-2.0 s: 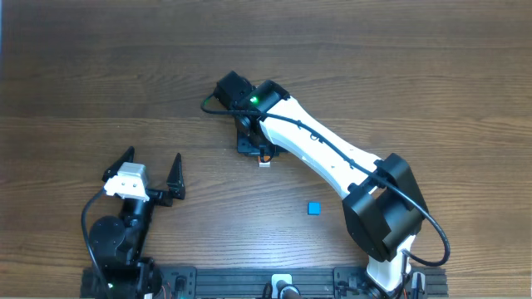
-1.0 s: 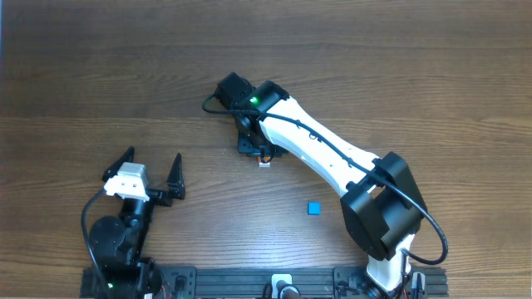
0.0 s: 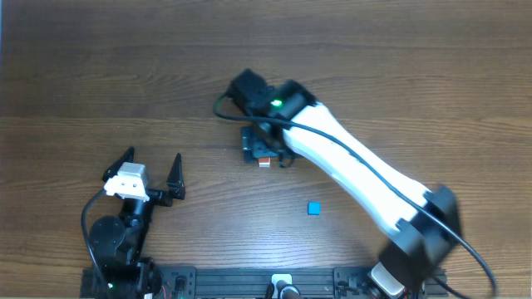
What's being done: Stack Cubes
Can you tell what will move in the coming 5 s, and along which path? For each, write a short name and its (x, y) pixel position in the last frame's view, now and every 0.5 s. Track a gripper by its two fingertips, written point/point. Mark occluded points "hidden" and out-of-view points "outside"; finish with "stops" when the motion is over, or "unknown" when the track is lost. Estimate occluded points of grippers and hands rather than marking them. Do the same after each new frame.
robot's right gripper: (255, 151)/(297, 147) (294, 181)/(336, 181) (296, 204)/(335, 206) (299, 208)/(326, 209) (307, 207)/(316, 208) (310, 205)/(316, 205) (284, 143)/(291, 143) (262, 144)/(269, 143) stops

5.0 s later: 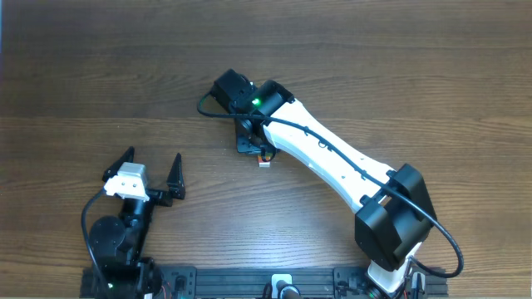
robot's right gripper: (259, 144)/(265, 143) (259, 144)/(265, 143) (259, 144)/(265, 144) (258, 145)/(265, 144) (242, 147)/(282, 143) (243, 130)/(283, 125) (291, 67)/(339, 64) (351, 114)/(396, 120) (363, 137)/(407, 142) (368, 148)/(415, 148) (363, 151)/(407, 151)

